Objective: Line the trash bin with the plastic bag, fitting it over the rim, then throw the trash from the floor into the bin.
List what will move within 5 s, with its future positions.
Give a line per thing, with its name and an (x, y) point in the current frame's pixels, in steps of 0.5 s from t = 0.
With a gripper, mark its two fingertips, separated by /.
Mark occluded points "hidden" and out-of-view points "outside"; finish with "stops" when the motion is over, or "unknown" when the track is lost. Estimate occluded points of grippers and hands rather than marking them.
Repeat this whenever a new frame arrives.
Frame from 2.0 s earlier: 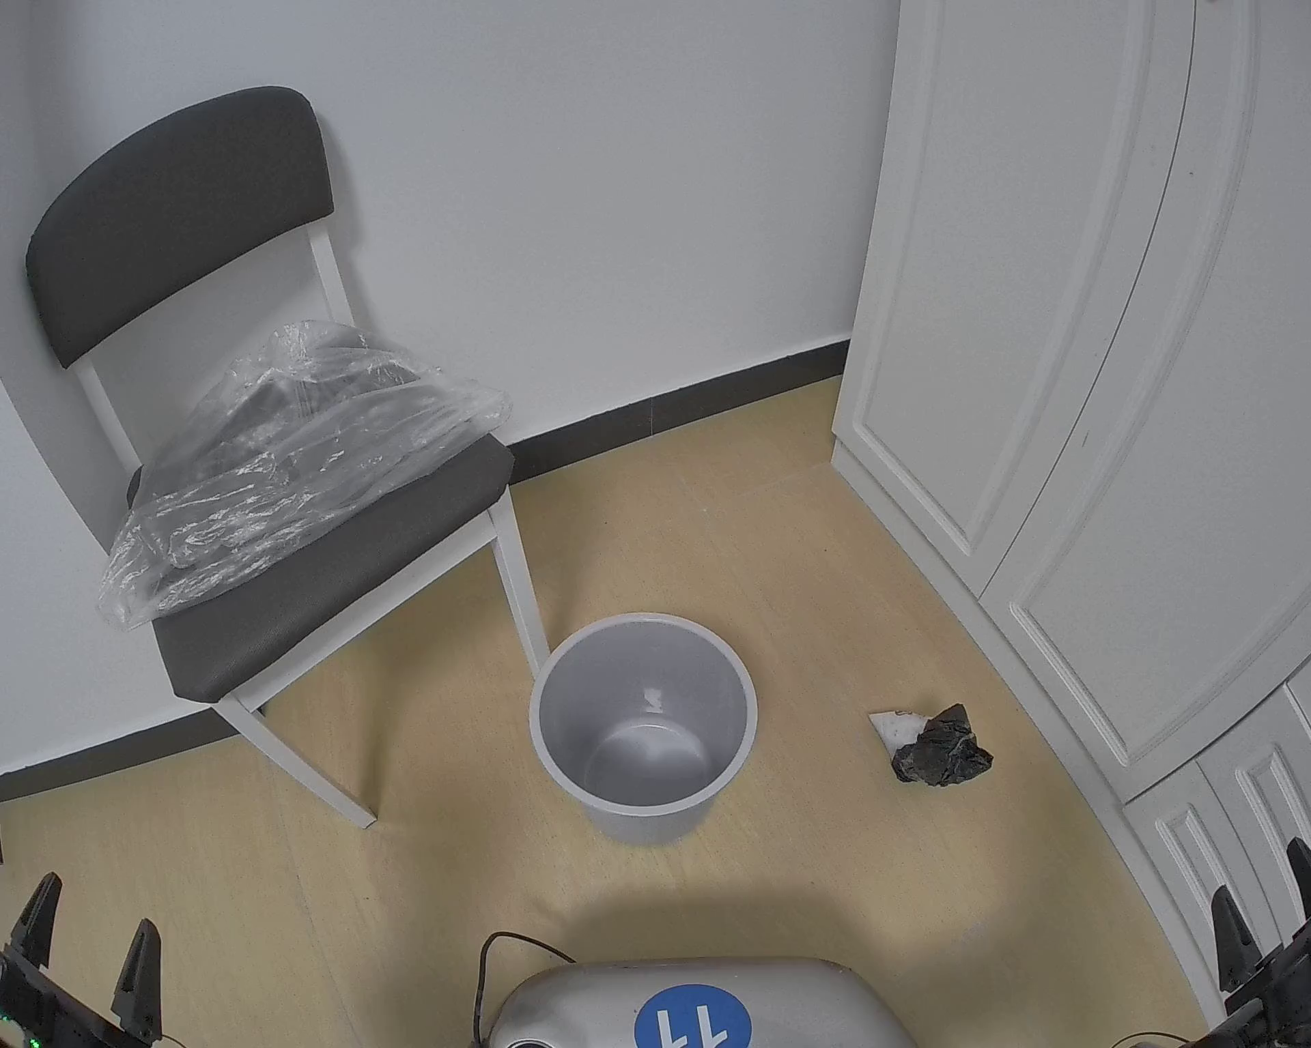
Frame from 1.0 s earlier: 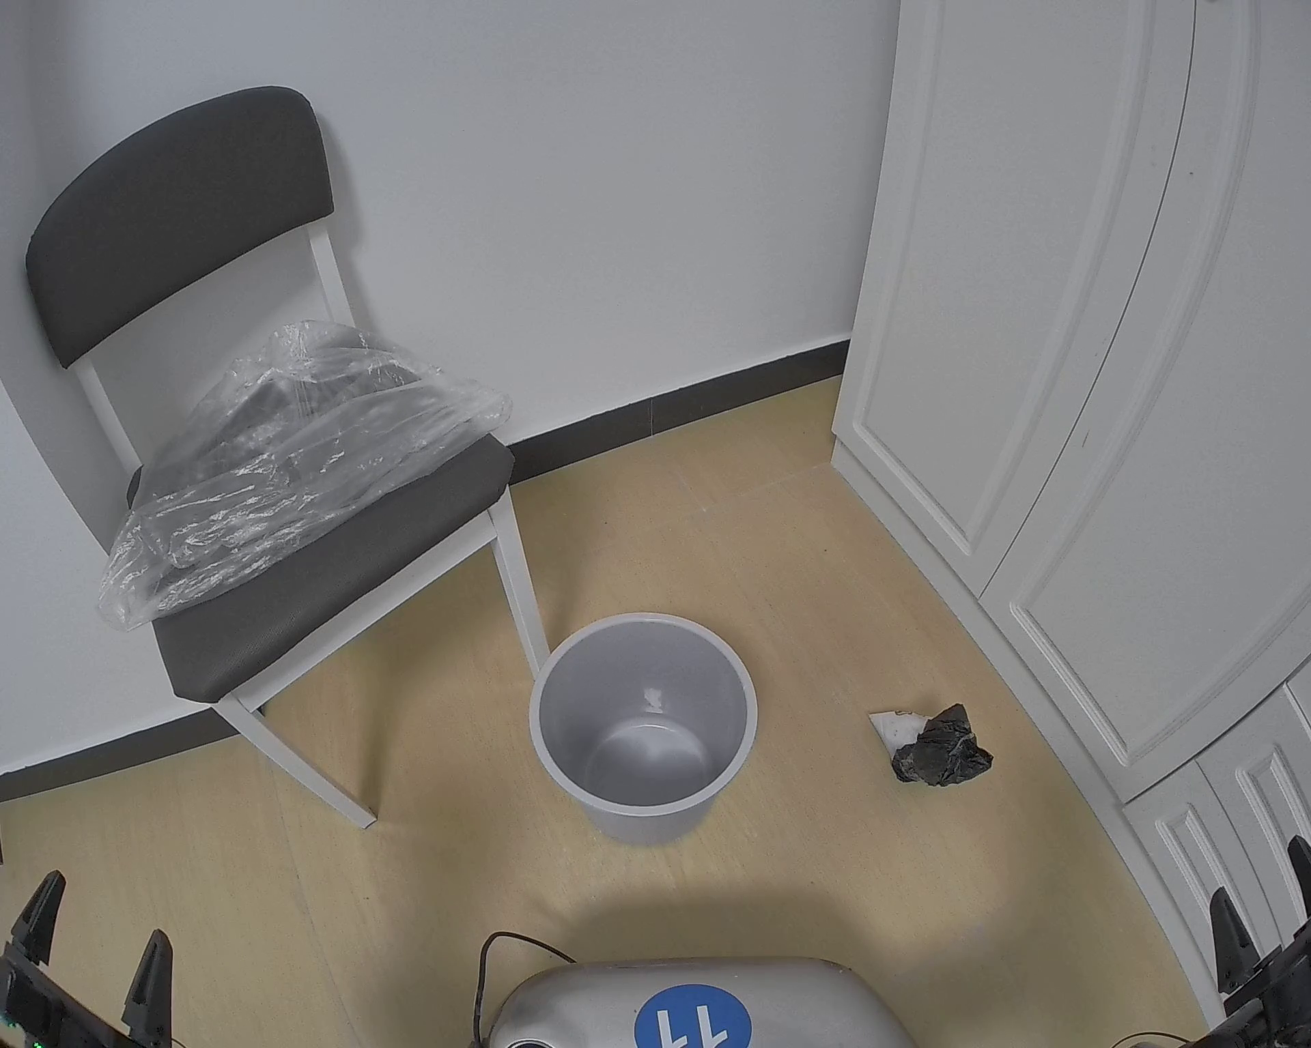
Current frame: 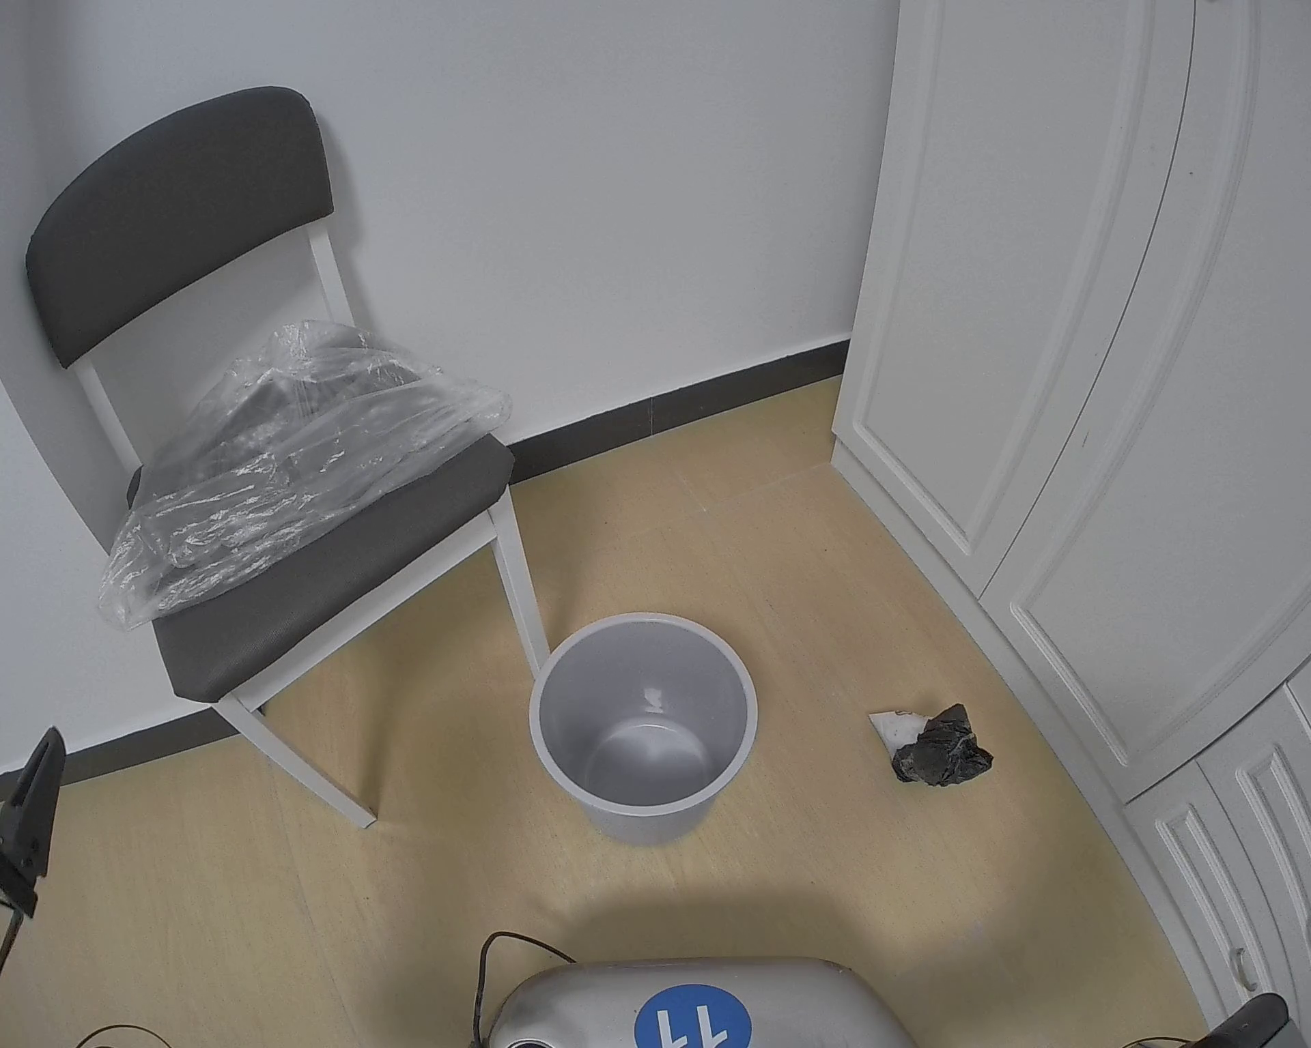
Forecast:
clear plastic bag: (293, 463) (293, 463) (293, 463) (293, 461) (293, 461) (295, 456) (295, 452) (297, 454) (327, 452) (396, 460) (468, 469)
robot's left gripper: outside/(55, 732) (13, 664)/(108, 684) (36, 652)/(120, 659) (52, 613)/(132, 614) (72, 624)/(148, 616) (76, 584)/(151, 573) (81, 551)/(155, 541) (122, 551)/(129, 550) (167, 489)/(172, 488) (301, 404)/(306, 404) (373, 315)/(380, 313)
robot's right gripper: outside (1266, 474)/outside (1225, 460)/(1278, 501) (1228, 446)/(1280, 489) (1231, 445)/(1283, 488) (1233, 445)/(1284, 488) (1233, 446)/(1284, 489) (1230, 447)/(1281, 490) (1213, 430)/(1265, 478) (1142, 481)/(1208, 520) (1027, 606)/(1111, 615)

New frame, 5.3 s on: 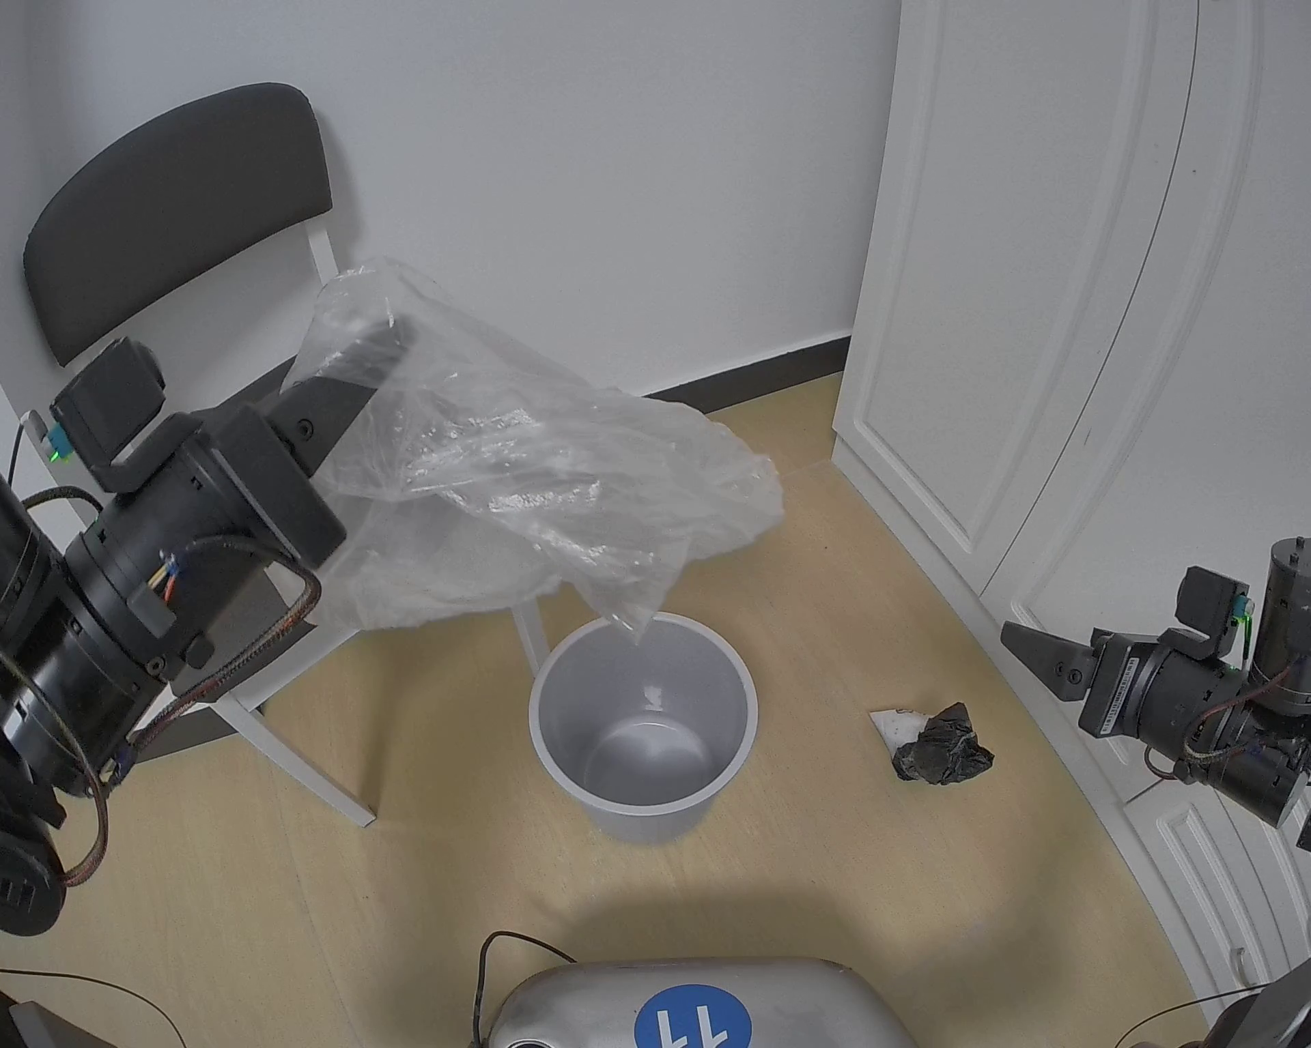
clear plastic bag: (512, 475) (580, 573) (584, 581) (559, 579) (566, 615) (561, 634) (541, 627) (525, 616) (538, 625) stops
robot's left gripper: (397, 330)/(403, 329) (457, 348)/(464, 347) (481, 320)/(488, 319) (433, 347)/(437, 348) (423, 391)/(427, 393) (442, 385)/(447, 387) (429, 383)/(434, 385) (421, 371)/(425, 373) (431, 360)/(435, 361) (423, 318)/(427, 317) (412, 307)/(415, 307)
robot's right gripper: (1009, 629)/(1094, 635) (988, 654)/(1071, 664) (915, 760)/(1006, 746) (902, 768)/(994, 751) (972, 726)/(1057, 703) (927, 823)/(1016, 770) (860, 793)/(953, 763) (812, 797)/(906, 778) (787, 869)/(881, 826) (777, 857)/(870, 823) (787, 840)/(881, 808)

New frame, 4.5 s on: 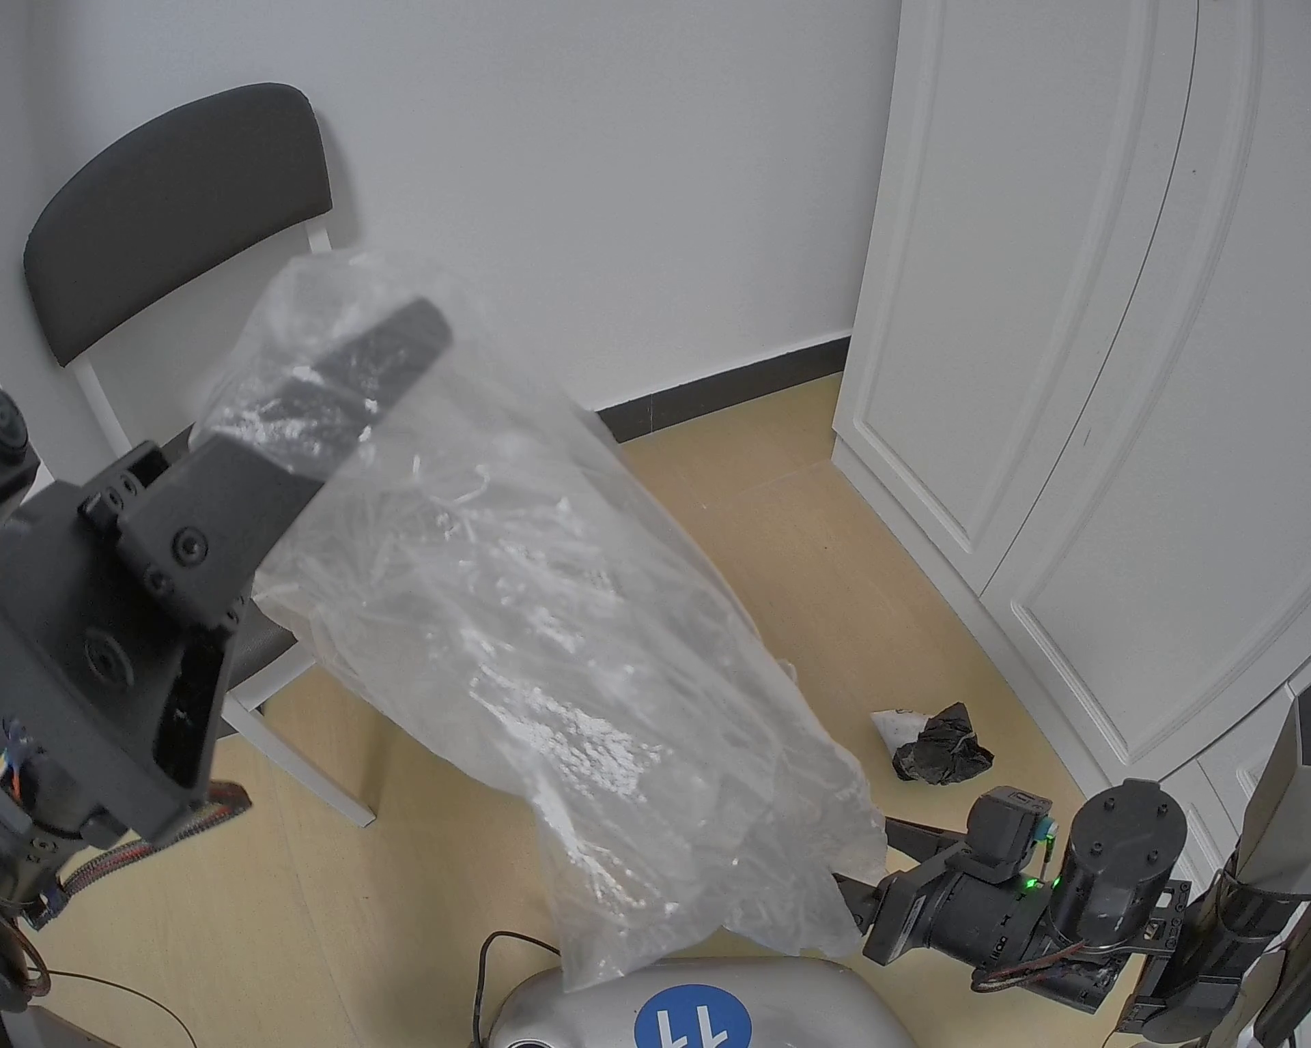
clear plastic bag: (541, 624) (539, 618) (528, 614) (529, 614) (582, 646) (678, 713) (755, 765) (755, 713) (725, 668) (707, 665) (703, 668)
robot's left gripper: (423, 318)/(427, 317) (412, 307)/(415, 307) (383, 294)/(385, 292) (366, 286)/(368, 285) (428, 351)/(432, 351) (516, 499)/(523, 504) (509, 648)/(516, 654) (444, 631)/(450, 636) (390, 577)/(397, 580) (373, 566)/(379, 569) (360, 560)/(366, 563)
robot's right gripper: (777, 857)/(870, 823) (787, 840)/(881, 808) (795, 851)/(891, 815) (796, 853)/(892, 816) (858, 810)/(863, 808) (929, 756)/(934, 753) (1045, 658)/(1050, 658) (1113, 596)/(1117, 597) (1121, 648)/(1125, 647) (1127, 665)/(1131, 664) (1139, 669)/(1143, 667)

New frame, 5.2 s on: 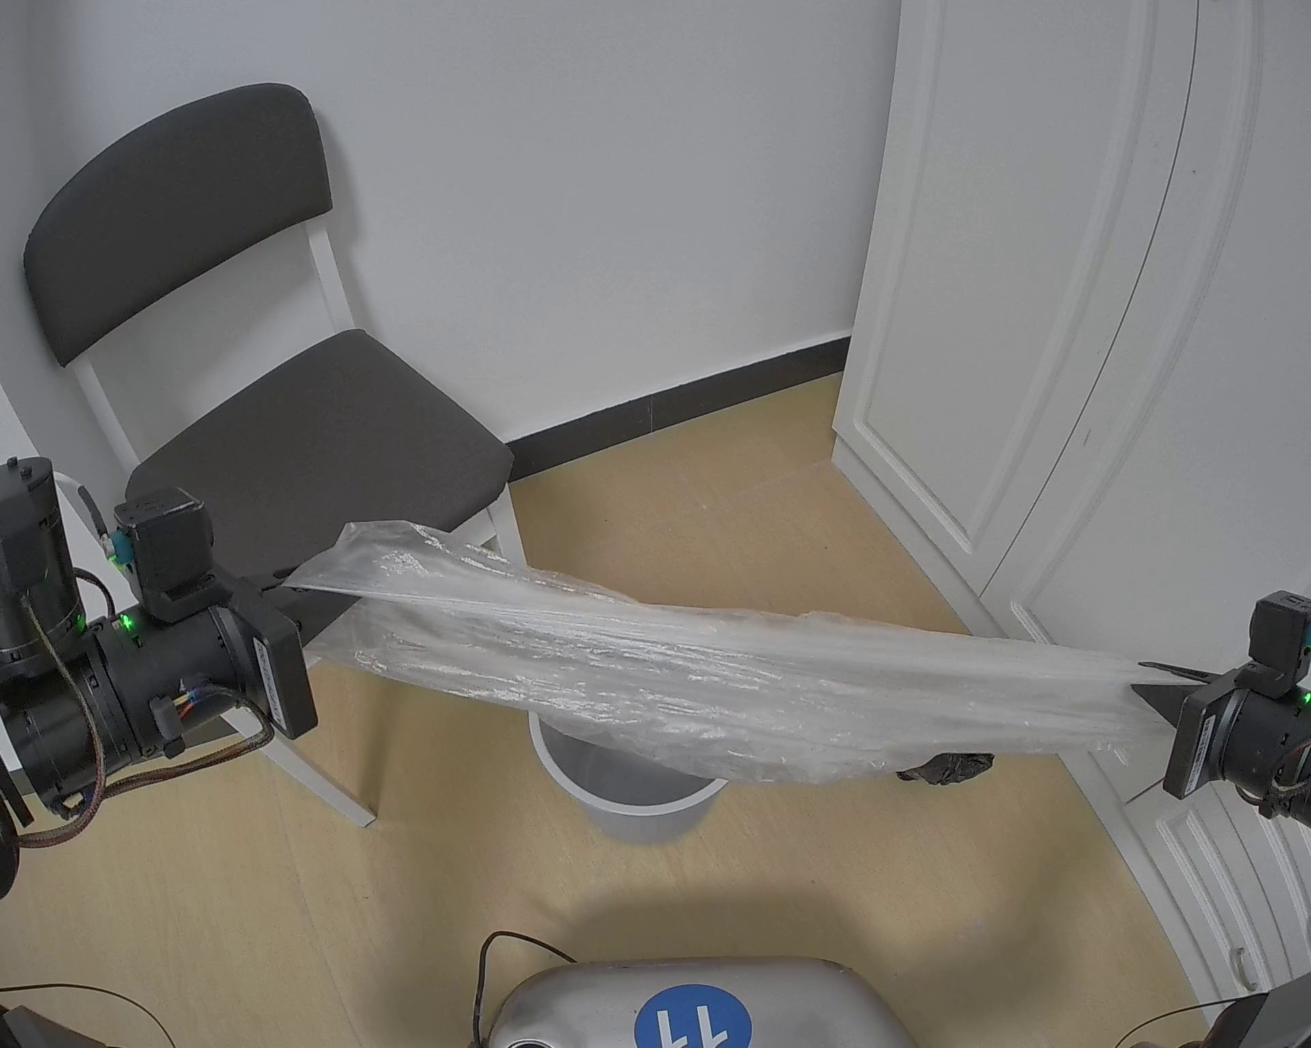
clear plastic bag: (703, 669) (705, 663) (744, 740) (717, 727) (655, 692) (664, 706) (664, 723) (656, 730) (654, 736) (674, 726) (683, 703)
robot's left gripper: (354, 558)/(360, 561) (365, 558)/(372, 561) (485, 589)/(492, 594) (557, 583)/(565, 587) (586, 553)/(594, 556) (598, 591)/(605, 594) (604, 623)/(610, 625) (610, 630)/(616, 631) (616, 643)/(621, 644) (580, 628)/(585, 628) (525, 617)/(530, 616)
robot's right gripper: (1144, 671)/(1149, 669) (1140, 668)/(1145, 666) (1052, 639)/(1056, 636) (898, 556)/(904, 555) (781, 595)/(786, 595) (749, 596)/(754, 596) (733, 623)/(738, 624) (732, 634)/(736, 636) (727, 658)/(731, 660) (799, 647)/(803, 648) (856, 662)/(860, 663)

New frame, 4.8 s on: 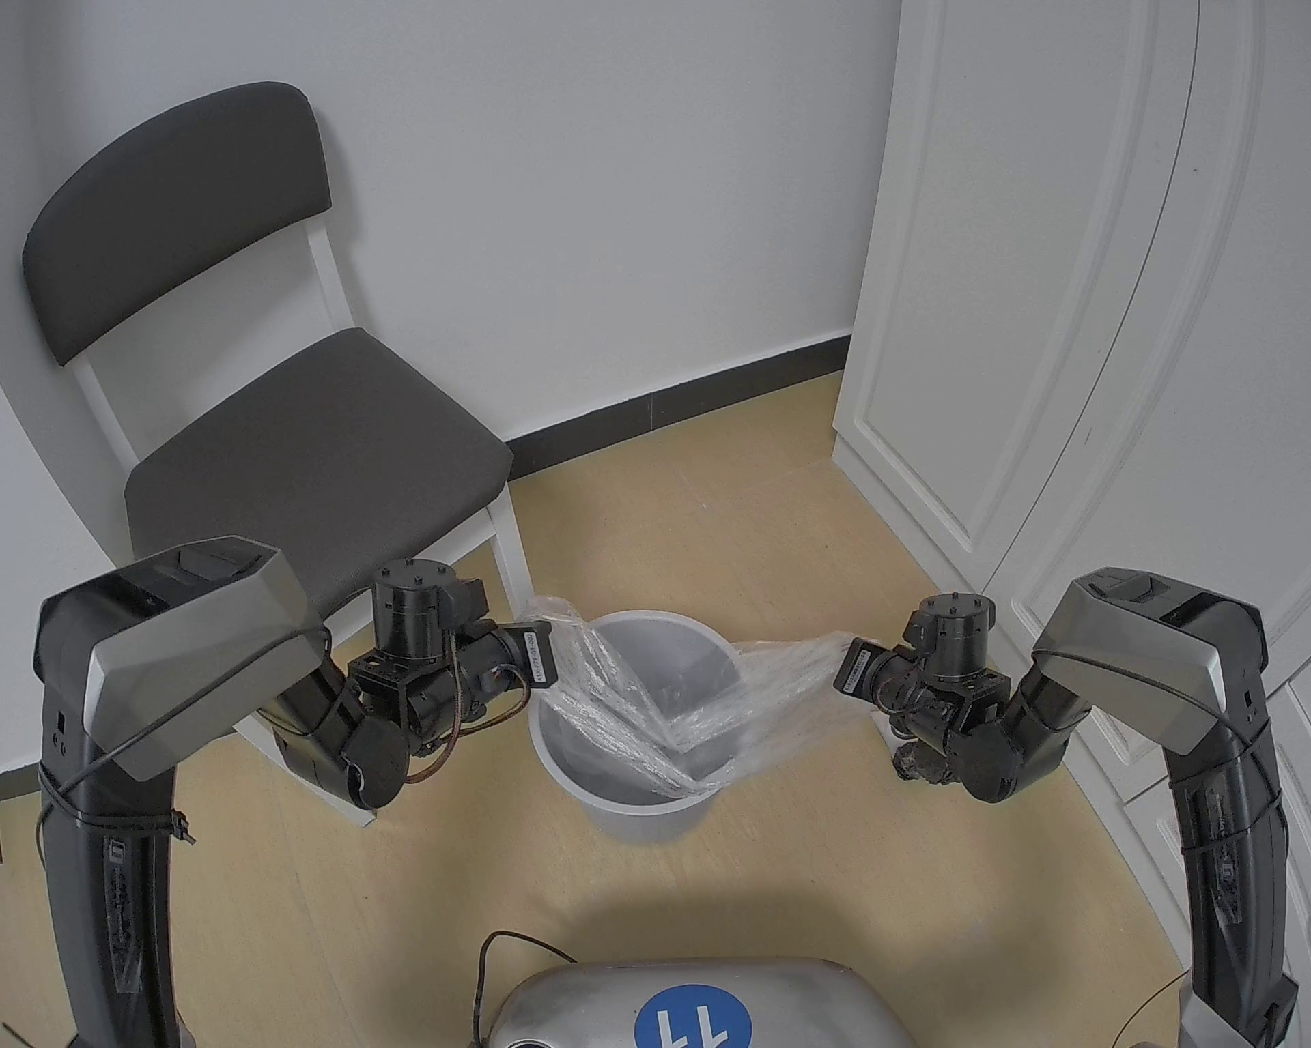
clear plastic bag: (686, 706) (678, 698) (672, 696) (671, 719) (670, 741) (672, 749) (672, 772) (651, 753) (649, 747) (656, 752) (660, 757)
robot's left gripper: (539, 624)/(544, 623) (502, 624)/(506, 624) (487, 642)/(491, 642) (484, 687)/(489, 688) (464, 700)/(469, 701) (452, 730)/(457, 732) (465, 764)/(470, 765) (450, 732)/(455, 733) (459, 695)/(464, 695) (464, 715)/(469, 716) (458, 728)/(462, 729)
robot's right gripper: (846, 651)/(850, 652) (864, 694)/(868, 695) (874, 692)/(878, 693) (856, 691)/(861, 691) (883, 713)/(887, 712) (900, 731)/(904, 729) (893, 769)/(898, 767) (860, 753)/(864, 752) (825, 731)/(830, 731) (848, 776)/(852, 775) (871, 796)/(876, 794)

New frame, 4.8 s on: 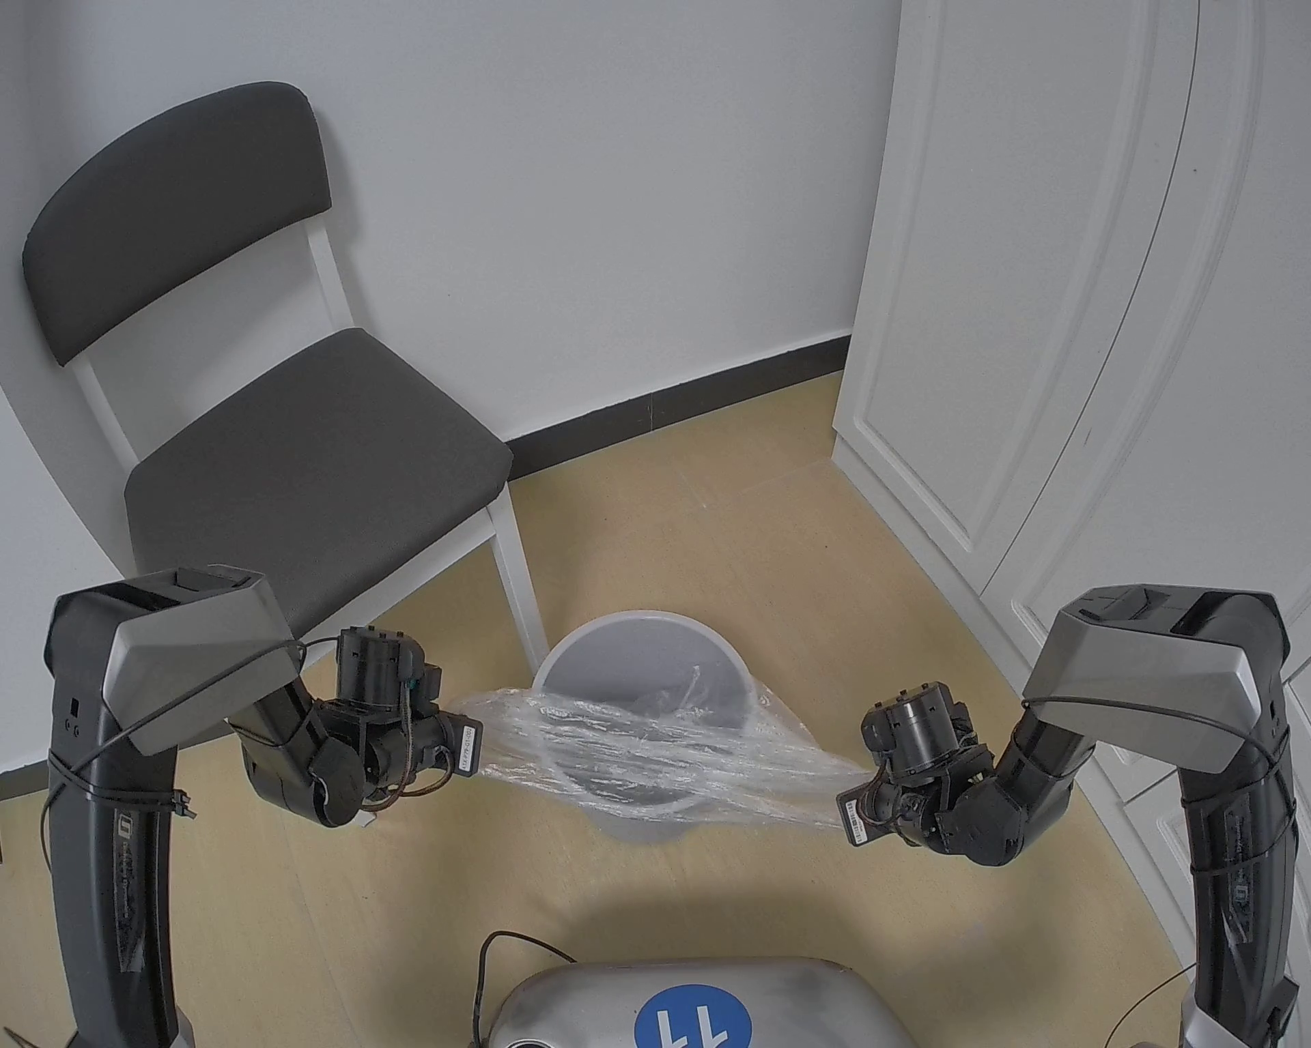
clear plastic bag: (660, 755) (660, 759) (661, 763) (662, 767) (662, 770) (668, 774) (674, 780) (664, 782) stops
robot's left gripper: (459, 719)/(463, 720) (462, 731)/(466, 733) (470, 700)/(475, 701) (471, 704)/(476, 706) (473, 698)/(478, 699) (474, 691)/(479, 692) (470, 704)/(475, 706) (469, 698)/(473, 699) (478, 679)/(483, 680) (451, 665)/(514, 683) (427, 668)/(513, 698)
robot's right gripper: (871, 789)/(875, 787) (859, 794)/(864, 793) (854, 790)/(858, 788) (849, 793)/(865, 787) (790, 809)/(868, 767) (817, 831)/(875, 778) (863, 856)/(891, 808) (871, 854)/(901, 807) (809, 778)/(879, 725) (710, 740)/(800, 690) (641, 734)/(734, 680)

